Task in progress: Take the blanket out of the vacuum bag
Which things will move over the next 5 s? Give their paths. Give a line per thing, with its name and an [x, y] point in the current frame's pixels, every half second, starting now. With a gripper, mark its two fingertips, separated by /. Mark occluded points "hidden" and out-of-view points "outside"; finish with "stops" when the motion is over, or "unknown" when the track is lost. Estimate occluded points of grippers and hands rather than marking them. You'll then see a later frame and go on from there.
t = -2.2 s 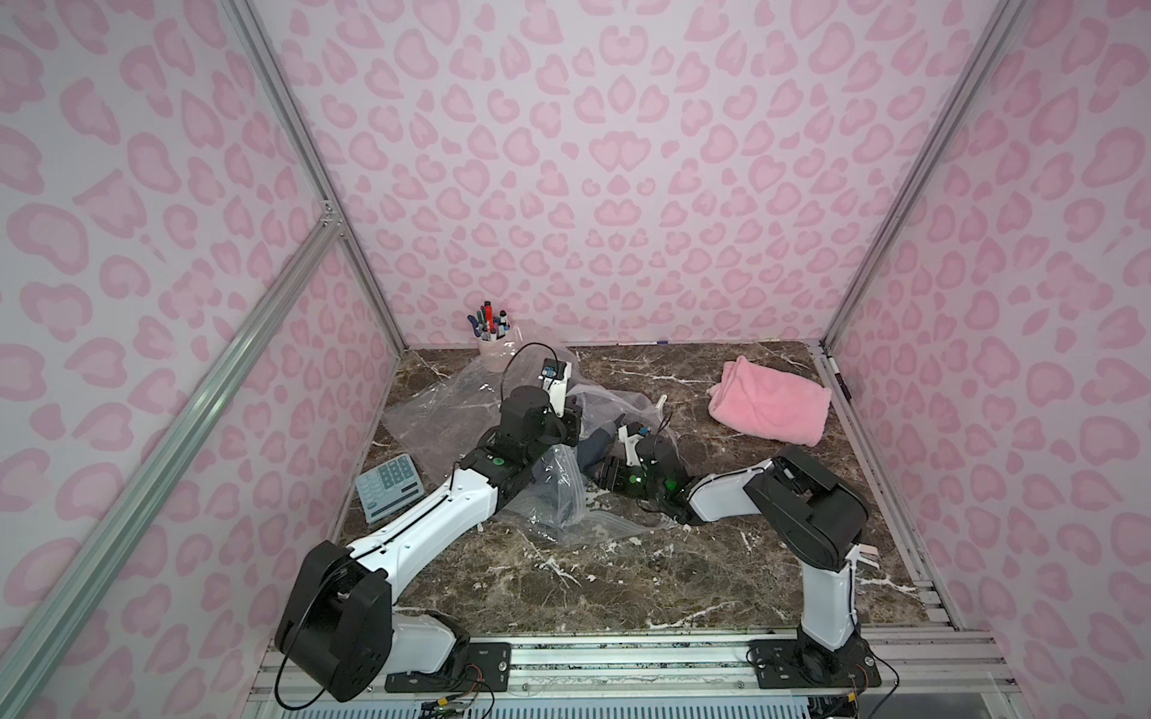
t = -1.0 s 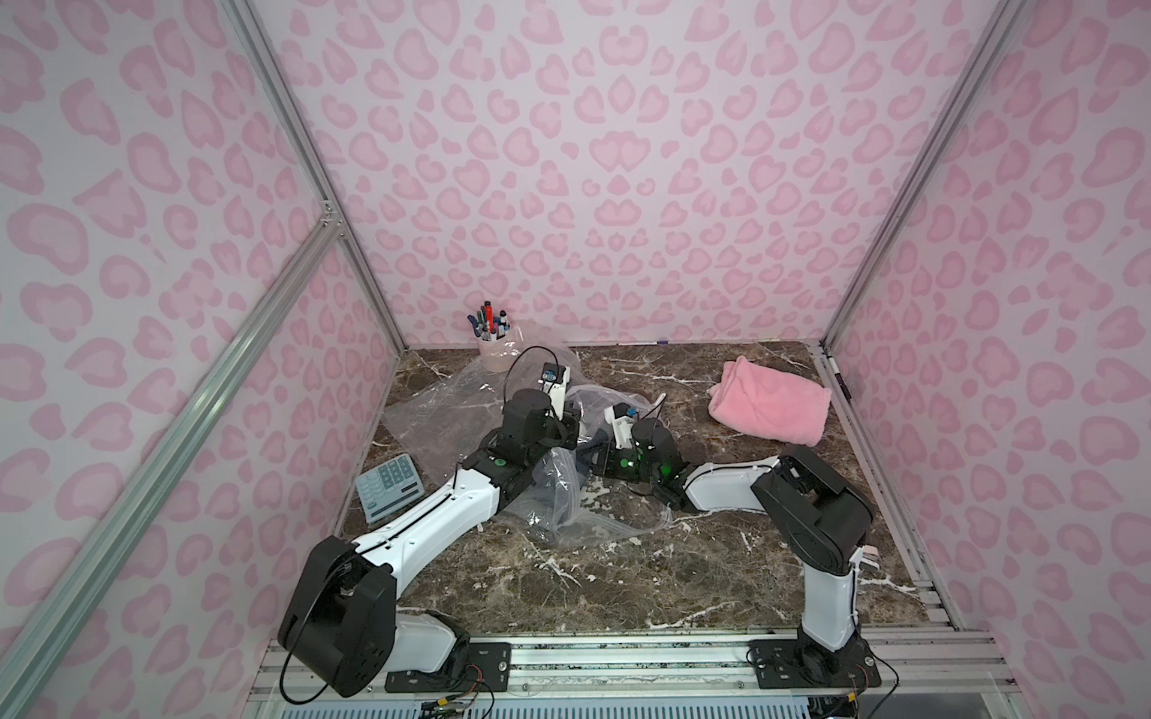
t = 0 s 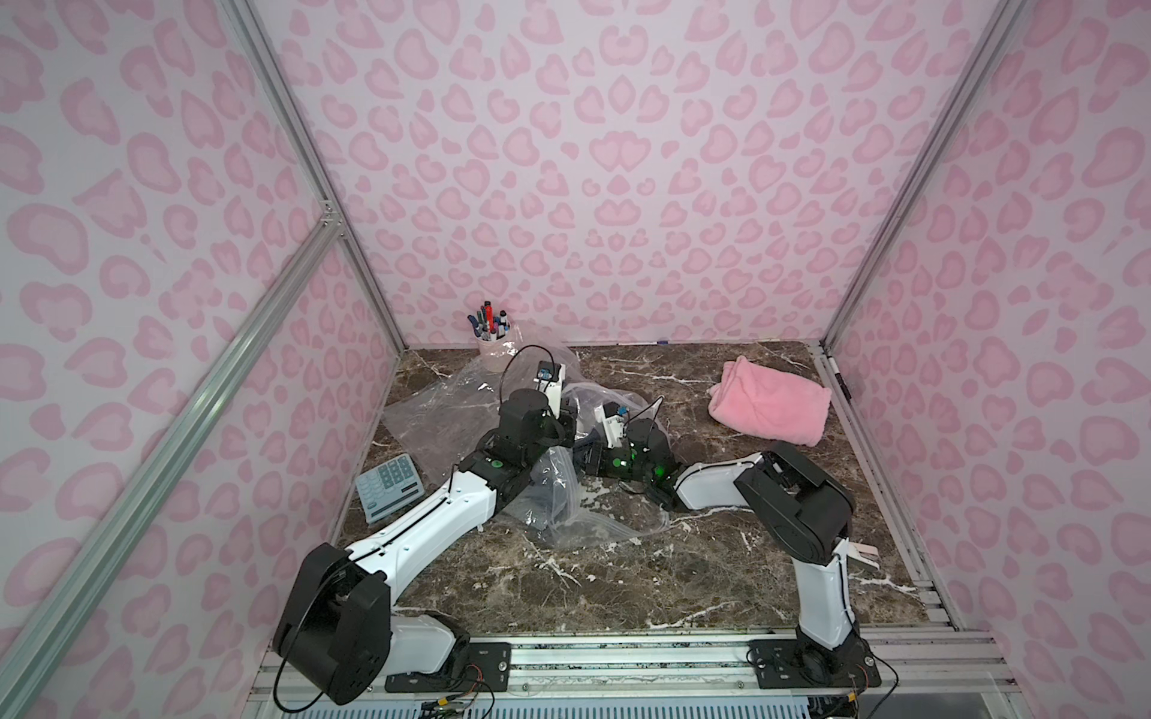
navy plaid blanket: [568, 464] [570, 461] [578, 457] [598, 446] [642, 421] [704, 402] [719, 421] [693, 478] [706, 497] [730, 508] [748, 516]
robot's left gripper: [569, 400]/[570, 401] [570, 361]/[571, 361] [560, 381]/[561, 381] [547, 394]/[548, 394] [521, 399]/[522, 399] [498, 398]/[499, 398] [494, 398]/[495, 398] [495, 398]/[496, 398] [498, 399]/[499, 399] [501, 400]/[502, 400] [516, 397]/[516, 397]
robot's right gripper: [565, 453]/[566, 454] [569, 458]/[570, 458] [576, 436]/[578, 436] [598, 419]/[600, 419] [658, 385]/[659, 385] [724, 365]/[726, 365] [735, 392]/[737, 392] [688, 488]/[690, 488] [726, 519]/[728, 520] [754, 548]/[756, 549] [745, 549]/[762, 557]

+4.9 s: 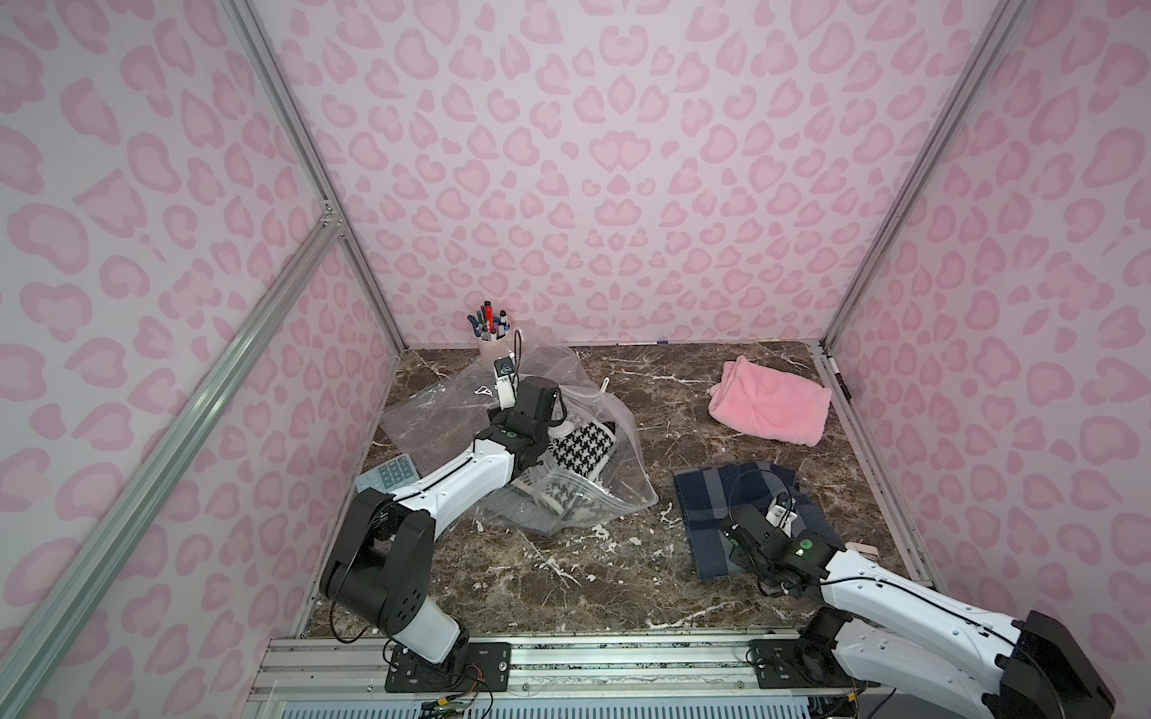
navy plaid blanket: [748, 516] [748, 516] [748, 516] [748, 516] [747, 516] [746, 514] [733, 501] [719, 506] [721, 510] [727, 500] [730, 491]
robot's right gripper: [749, 547]/[757, 551] [743, 565]/[765, 576] [730, 546]/[762, 557] [705, 505]/[741, 510] [676, 514]/[709, 510] [683, 528]/[717, 524] [693, 517]/[702, 516] [679, 517]/[682, 517] [685, 512]/[687, 513] [695, 497]/[696, 498] [688, 503]/[690, 504]

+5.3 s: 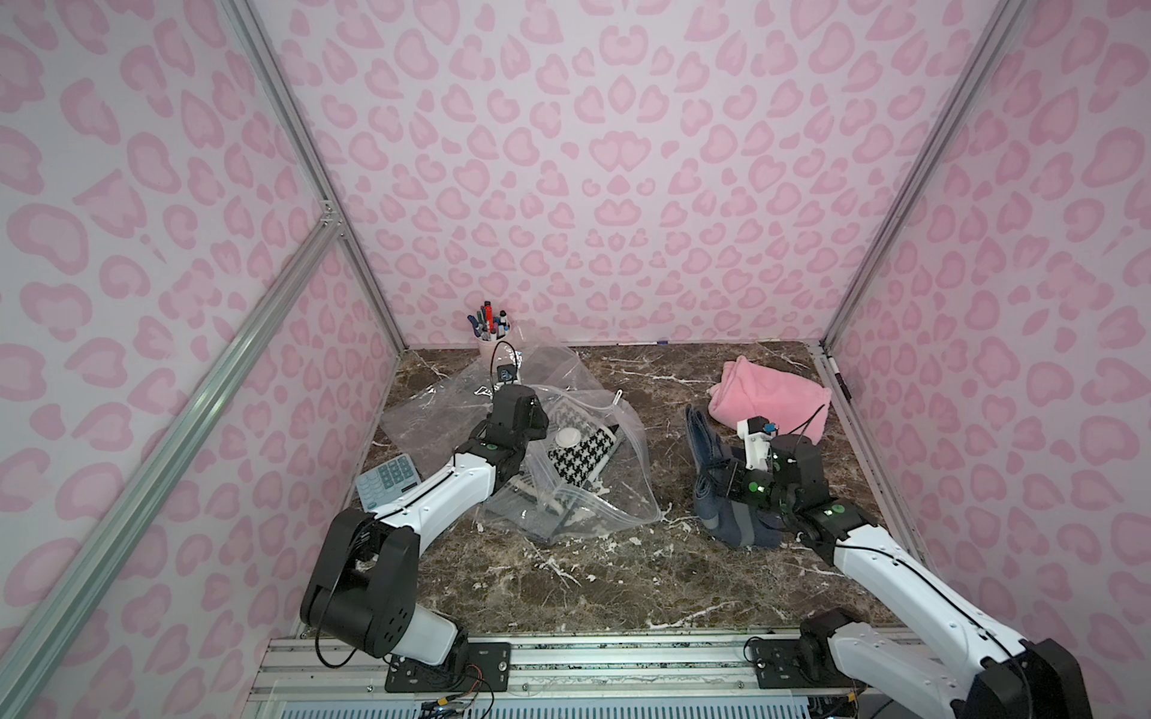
navy plaid blanket: [732, 485] [759, 458] [804, 440] [845, 428] [863, 420] [874, 410] [863, 417] [852, 397] [826, 378] [810, 375] [812, 368]
robot's left gripper: [524, 408]/[525, 408] [527, 410]/[528, 410] [532, 412]/[532, 412] [534, 411]/[535, 411] [535, 409]/[536, 409] [544, 406]/[545, 406] stops
robot's right gripper: [702, 469]/[704, 469] [756, 439]/[758, 440] [815, 415]/[818, 417] [860, 411]/[862, 414] [870, 400]/[872, 402] [886, 388]/[888, 391] [878, 391]/[879, 393] [859, 364]/[861, 366] [816, 345]/[818, 346] stops

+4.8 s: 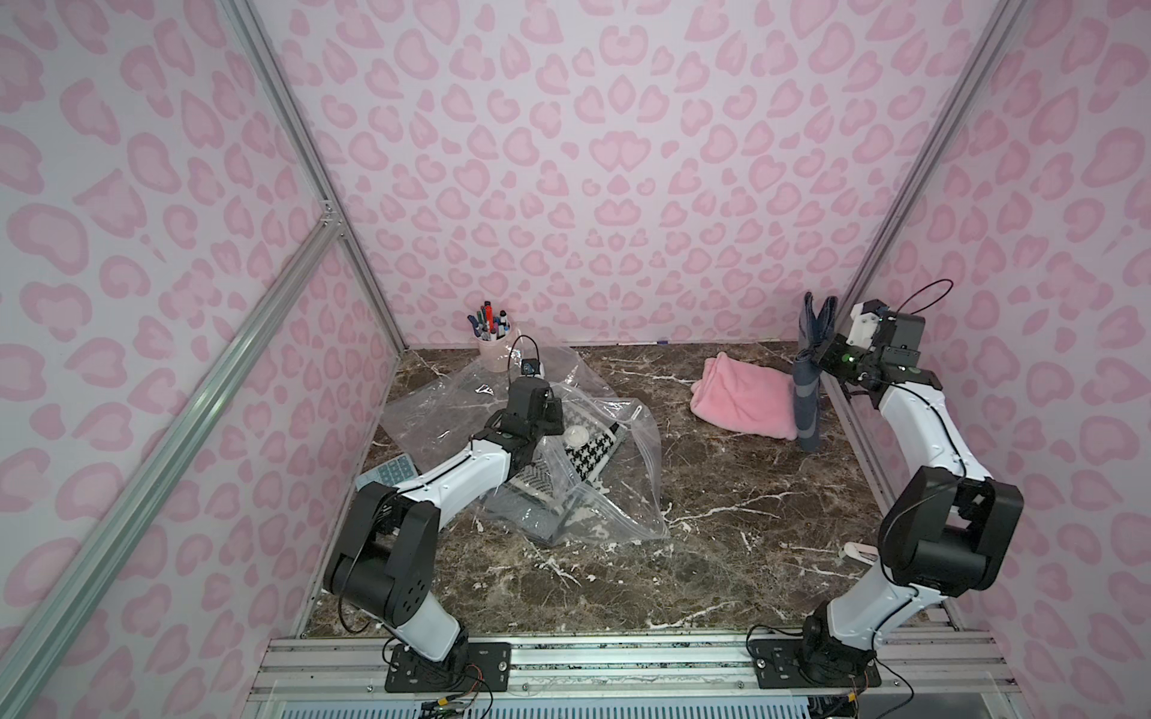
navy plaid blanket: [811, 368] [813, 367] [814, 364] [796, 372] [774, 387] [755, 390] [737, 390] [733, 390] [728, 390] [747, 393] [755, 395]
pink folded blanket: [750, 397] [748, 397] [748, 397] [748, 397] [747, 397] [738, 396] [727, 395] [725, 395] [723, 395] [741, 398] [752, 399]
robot's left gripper: [548, 405]/[549, 405] [549, 402]/[550, 402] [549, 402]/[550, 402] [550, 404]/[551, 404] [554, 406]/[555, 406] [559, 408]/[560, 408] [568, 406]/[569, 406] [570, 408]/[570, 408] stops
robot's right gripper: [812, 346]/[814, 347] [816, 343]/[819, 344] [817, 342]/[820, 343] [793, 342]/[796, 343] [753, 354]/[755, 355] [727, 364]/[729, 365] [701, 369]/[702, 370] [684, 365]/[698, 369] [673, 363]/[681, 371] [717, 379]/[726, 388] [697, 343]/[706, 350]

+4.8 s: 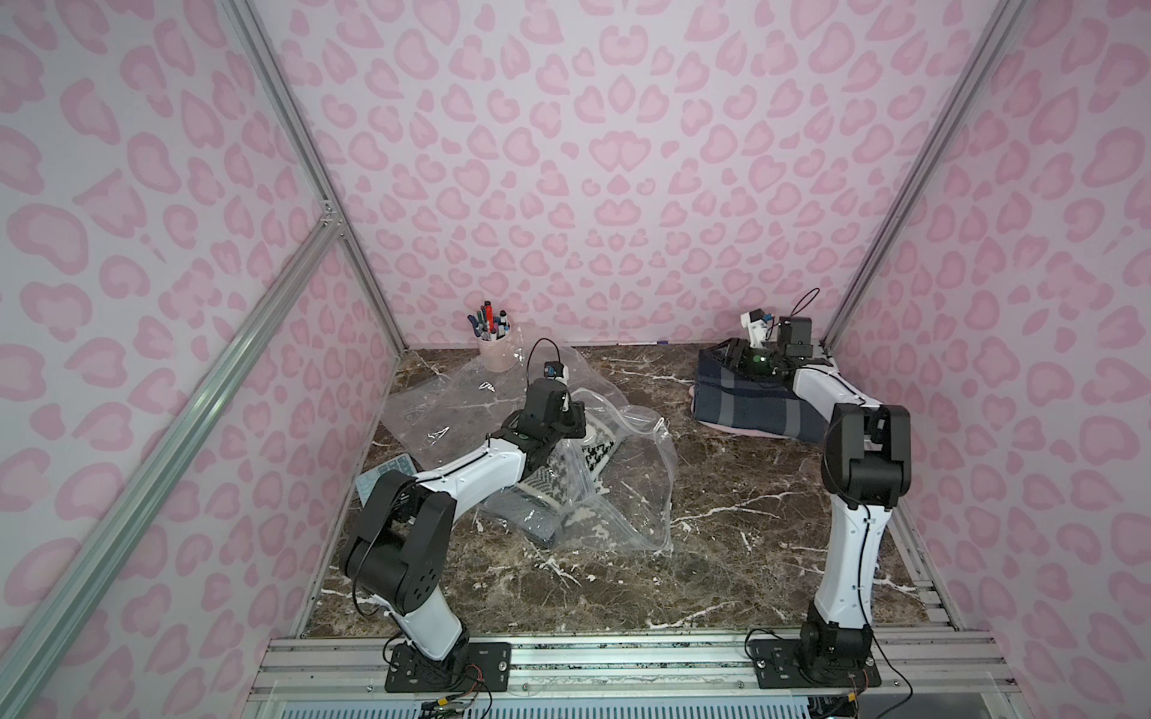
robot's left gripper: [577, 409]/[578, 409] [577, 408]/[578, 408] [577, 405]/[578, 405] [575, 401]/[576, 401] [591, 361]/[592, 362] [602, 358]/[603, 358] [595, 365]/[596, 365] [594, 368]/[594, 368] stops
robot's right gripper: [706, 352]/[716, 359] [692, 348]/[701, 356] [680, 382]/[693, 387] [679, 391]/[691, 397] [736, 343]/[753, 349] [710, 418]/[726, 422] [644, 453]/[659, 456] [621, 444]/[635, 451] [606, 453]/[618, 462] [597, 450]/[610, 459] [594, 453]/[607, 462]

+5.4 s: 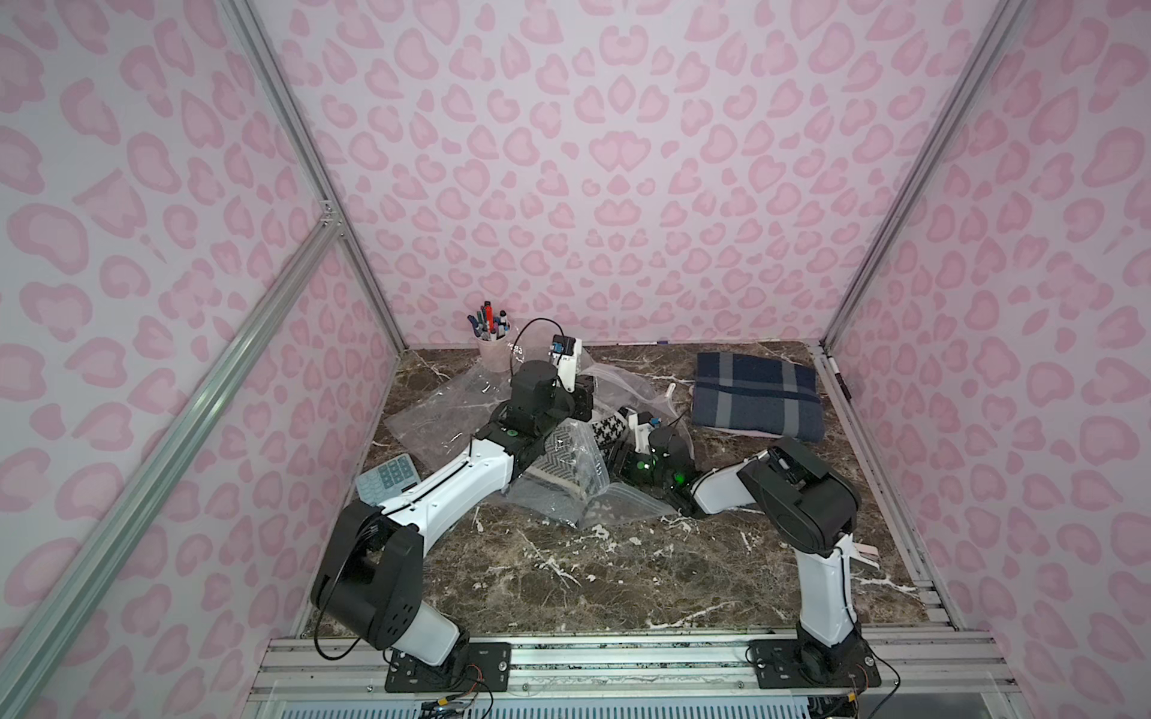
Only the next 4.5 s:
robot's right gripper: [590, 451]/[602, 460] [584, 443]/[596, 451] [576, 432]/[588, 439] [568, 441]/[579, 448] [559, 432]/[567, 437] [569, 433]/[570, 434] [569, 446]/[570, 447] [571, 441]/[573, 441] [578, 441]/[580, 441] [590, 431]/[591, 431]

